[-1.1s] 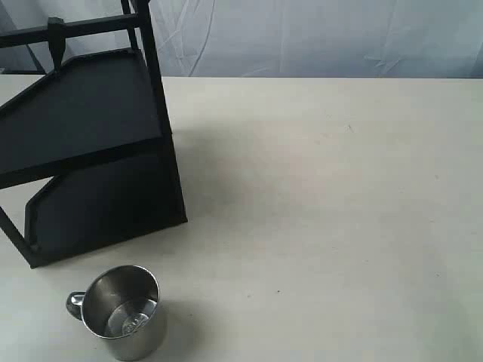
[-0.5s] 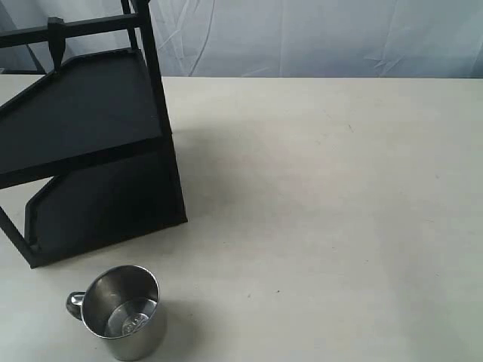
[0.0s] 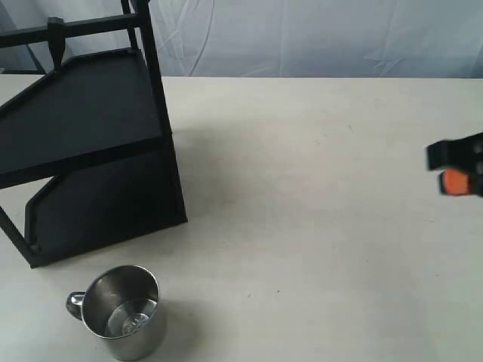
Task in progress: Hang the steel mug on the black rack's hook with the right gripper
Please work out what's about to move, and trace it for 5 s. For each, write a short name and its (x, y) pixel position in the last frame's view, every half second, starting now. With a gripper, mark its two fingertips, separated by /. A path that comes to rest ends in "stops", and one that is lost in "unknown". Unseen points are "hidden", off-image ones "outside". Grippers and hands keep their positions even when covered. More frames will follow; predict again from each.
steel mug: (122, 312) (122, 312) (122, 312) (122, 312) (119, 313) (95, 293) (78, 183) (71, 136) (73, 136) (88, 129) (80, 130)
robot's right gripper: (447, 181)/(447, 181) (274, 268)/(280, 266) (172, 269)/(214, 260) (131, 294)/(175, 282) (152, 295)/(168, 291) (122, 303)/(125, 302) (121, 161)/(123, 162) (119, 149)/(121, 150) (115, 160)/(117, 162) (116, 135)/(138, 167) (244, 97)/(244, 97)

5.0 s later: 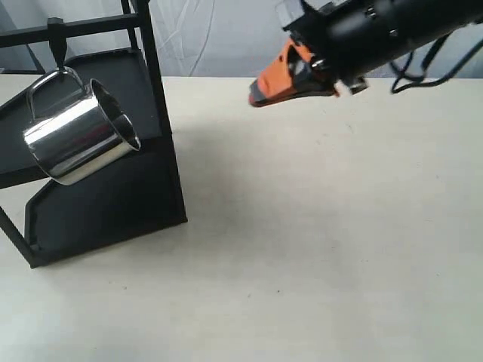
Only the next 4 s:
robot's right gripper: (244, 97)/(244, 97) (419, 109)/(419, 109) (455, 116)/(455, 116) outside outside outside outside stops

